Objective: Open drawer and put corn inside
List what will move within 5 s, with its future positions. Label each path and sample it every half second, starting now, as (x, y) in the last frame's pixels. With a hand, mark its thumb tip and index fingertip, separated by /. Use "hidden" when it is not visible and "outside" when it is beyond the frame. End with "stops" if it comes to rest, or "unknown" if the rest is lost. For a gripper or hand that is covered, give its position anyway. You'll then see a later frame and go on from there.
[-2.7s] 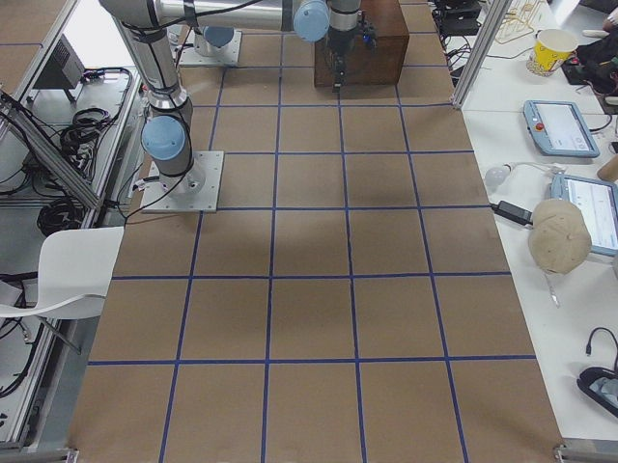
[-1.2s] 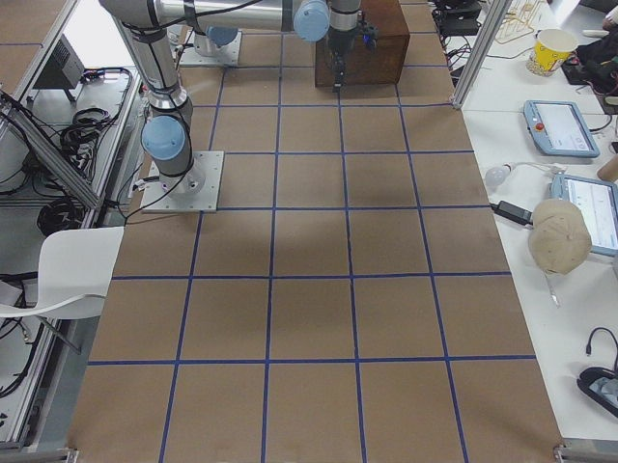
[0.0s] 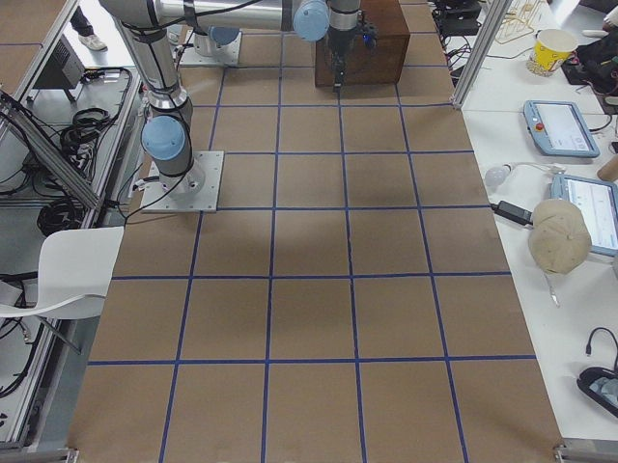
human hand: outside outside outside outside outside outside outside outside outside (70, 82)/(75, 85) (48, 98)/(56, 101)

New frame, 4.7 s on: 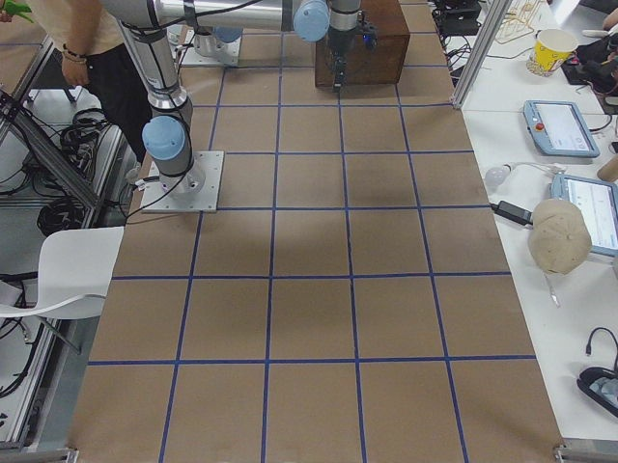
human hand: (70, 82)/(75, 85) (37, 107)/(46, 109) outside outside outside outside outside outside outside outside outside

